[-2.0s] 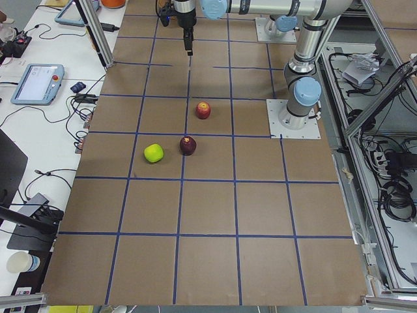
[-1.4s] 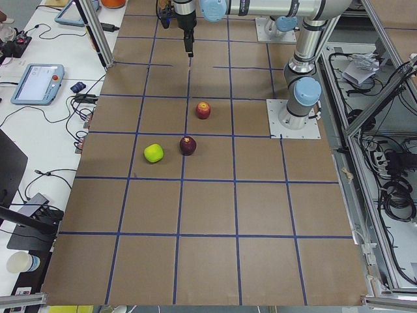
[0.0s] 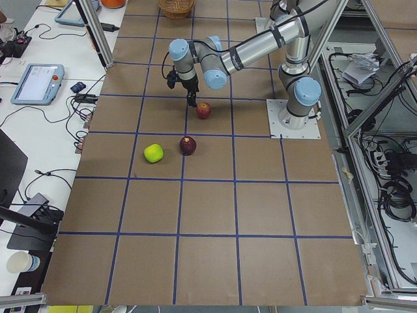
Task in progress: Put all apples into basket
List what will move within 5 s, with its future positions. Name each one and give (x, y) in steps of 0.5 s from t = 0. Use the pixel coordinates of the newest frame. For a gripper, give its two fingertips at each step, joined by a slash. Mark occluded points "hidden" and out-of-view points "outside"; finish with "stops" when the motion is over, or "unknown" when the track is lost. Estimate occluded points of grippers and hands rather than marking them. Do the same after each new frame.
red-yellow apple: (203, 110) (203, 110) (203, 110) (204, 93) (204, 77) (204, 63) (201, 56) (198, 61) stops
robot's left gripper: (195, 107)/(197, 93) (200, 113)/(201, 100) (202, 117)/(203, 104) (199, 114)/(201, 103) (203, 88)/(202, 77) (203, 63)/(202, 53) (201, 61)/(201, 51) (197, 58)/(196, 46) (183, 76)/(183, 63) (180, 121)/(183, 106) (185, 145)/(187, 129)
robot's right gripper: outside outside outside outside outside outside outside (207, 6)/outside (205, 12)/(207, 3) (197, 33)/(202, 25) (196, 56)/(201, 48)

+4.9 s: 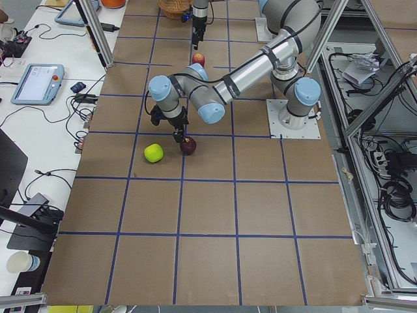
red-yellow apple: (198, 61) (198, 61) (196, 55) (194, 48) (189, 25) (184, 5) hidden hidden hidden (178, 3) (178, 3)
dark red apple: (188, 145) (188, 145) (186, 135) (184, 123) (187, 97) (191, 73) (195, 66) (200, 60) hidden hidden hidden
robot's left gripper: (185, 141)/(187, 124) (186, 150)/(189, 133) (186, 150)/(189, 135) (183, 138)/(186, 126) (184, 100)/(187, 88) (191, 65)/(192, 55) (200, 55)/(200, 45) (202, 57)/(202, 47) (193, 59)/(192, 47) (175, 101)/(178, 88) (163, 132)/(170, 117)
robot's right gripper: (196, 50)/(201, 42) (197, 63)/(202, 54) (197, 66)/(202, 58) (194, 66)/(199, 59) (183, 32)/(189, 26) outside outside (176, 0)/outside (177, 6)/outside (176, 4)/outside outside

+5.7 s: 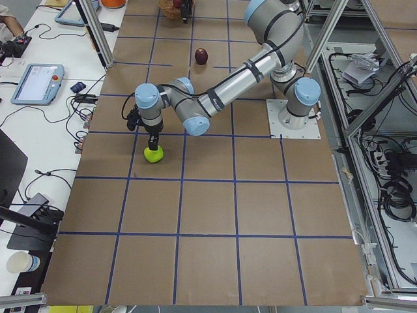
dark red apple: (201, 57) (201, 57) (201, 57) (201, 57) (199, 53) (194, 45) hidden hidden hidden hidden hidden
green apple: (154, 153) (154, 153) (154, 153) (154, 153) (154, 150) (154, 144) (164, 110) (175, 72) (182, 52) (185, 45) (185, 45)
robot's left gripper: (156, 150)/(159, 133) (155, 158)/(157, 141) (154, 161)/(156, 145) (153, 159)/(154, 143) (152, 159)/(154, 143) (152, 152)/(154, 137) (161, 115)/(164, 101) (175, 74)/(176, 62) (184, 57)/(184, 45) (184, 50)/(186, 37) (185, 54)/(186, 41)
robot's right gripper: (187, 28)/(191, 20) (193, 49)/(199, 39) (197, 58)/(202, 48) (200, 61)/(205, 52) (200, 63)/(204, 54) (194, 54)/(198, 46) (182, 24)/(185, 16) outside outside outside outside

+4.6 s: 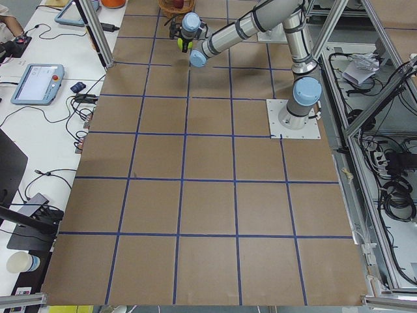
robot's left gripper: (184, 50)/(186, 37) (185, 54)/(187, 40) (185, 52)/(187, 37) (184, 49)/(184, 33) (186, 47)/(184, 32) (190, 54)/(189, 41) (196, 45)/(195, 32) (193, 45)/(192, 33) (192, 46)/(192, 34) (189, 49)/(189, 38) (189, 49)/(189, 37)
robot's right gripper: outside outside outside outside outside (172, 19)/(175, 11) (169, 35)/(175, 27) (171, 43)/(180, 36) (175, 49)/(184, 42) (178, 52)/(187, 45) (181, 55)/(189, 48)

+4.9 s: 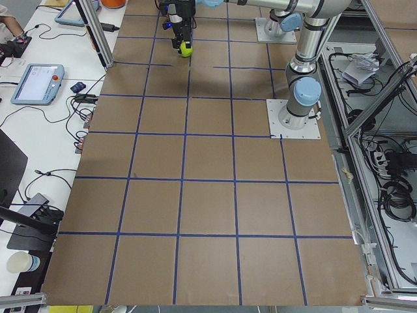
green apple: (185, 49) (182, 31) (179, 13) hidden hidden hidden hidden (175, 7) stops
robot's right gripper: (181, 55)/(189, 48) (179, 49)/(186, 42) (175, 20)/(181, 13) outside (177, 2)/outside (172, 3)/outside outside outside outside outside outside

